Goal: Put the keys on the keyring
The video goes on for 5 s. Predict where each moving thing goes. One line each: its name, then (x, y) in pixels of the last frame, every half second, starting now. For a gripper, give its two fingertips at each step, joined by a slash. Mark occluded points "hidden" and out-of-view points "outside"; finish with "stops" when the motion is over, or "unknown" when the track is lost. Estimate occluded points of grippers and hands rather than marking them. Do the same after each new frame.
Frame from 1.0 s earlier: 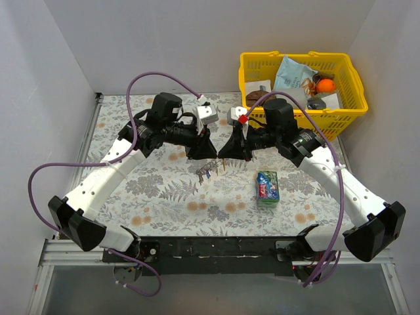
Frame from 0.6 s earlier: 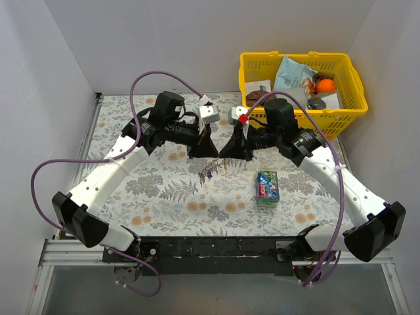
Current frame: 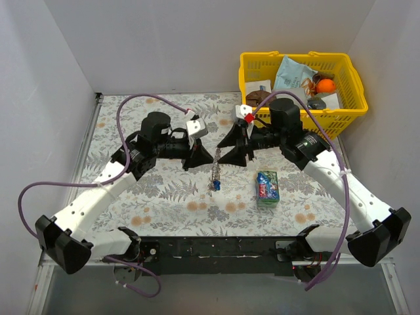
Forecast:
large metal keyring: (215, 167) (212, 170) (211, 166) (212, 161) (213, 162) (211, 163) (212, 161) (212, 159) (209, 161) (210, 158) (210, 153)
yellow-tagged key: (217, 165) (219, 157) (219, 157) (221, 158) (219, 156) (218, 157) (217, 157) (216, 157) (216, 157) (216, 154) (214, 148)
blue-tagged key: (217, 184) (223, 172) (213, 175) (221, 173) (216, 173) (216, 173) (215, 173) (215, 172) (216, 171) (217, 167) (219, 158)
red-tagged key: (211, 189) (212, 191) (204, 191) (215, 186) (211, 189) (211, 190) (211, 187) (211, 185) (209, 191) (213, 183) (218, 171)
black-tagged key: (211, 188) (216, 188) (209, 189) (218, 185) (213, 189) (213, 189) (214, 187) (215, 185) (215, 187) (216, 181) (220, 170)
robot's left gripper: (214, 159)/(214, 161) (213, 152)/(213, 153) (214, 149)/(214, 151) (213, 150)/(214, 151) (213, 150)/(214, 151) (212, 148)/(213, 150) (212, 150)/(213, 152) (211, 147)/(212, 148) (211, 146)/(211, 147) (209, 143)/(210, 144) (209, 139)/(210, 140)
robot's right gripper: (217, 160)/(217, 147) (219, 157)/(219, 141) (217, 154)/(217, 147) (216, 150)/(216, 148) (217, 147)/(217, 147) (216, 148)/(216, 148) (215, 152)/(215, 152) (221, 162)/(222, 144) (223, 161)/(226, 137) (223, 162)/(225, 139) (223, 165)/(226, 142)

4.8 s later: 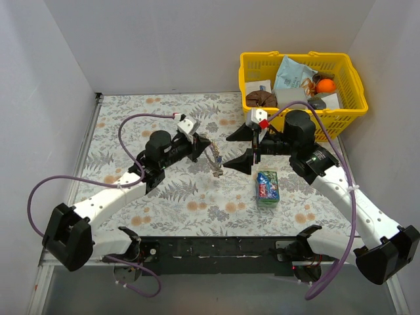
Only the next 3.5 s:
large metal keyring: (211, 154) (209, 152) (205, 156) (198, 168) (196, 175) stops
yellow-tagged key: (215, 148) (213, 146) (209, 154) (202, 175) (198, 187) (188, 184) stops
blue-tagged key: (219, 159) (218, 155) (216, 158) (213, 174) (206, 186) (201, 184) stops
red-tagged key: (217, 174) (220, 165) (221, 160) (218, 161) (215, 165) stops
black-tagged key: (220, 172) (221, 166) (220, 165) (218, 173) (218, 183) stops
robot's left gripper: (210, 140)/(211, 141) (208, 132)/(209, 133) (200, 154)/(201, 155) (195, 174)/(195, 174) (191, 180)/(196, 181) (187, 160)/(205, 165) (188, 150)/(207, 151) (177, 151)/(199, 150)
robot's right gripper: (223, 163)/(226, 140) (224, 166)/(227, 144) (225, 171)/(228, 148) (225, 174)/(228, 153) (225, 175)/(227, 154) (225, 175)/(227, 154) (223, 172)/(226, 151) (245, 148)/(265, 141)

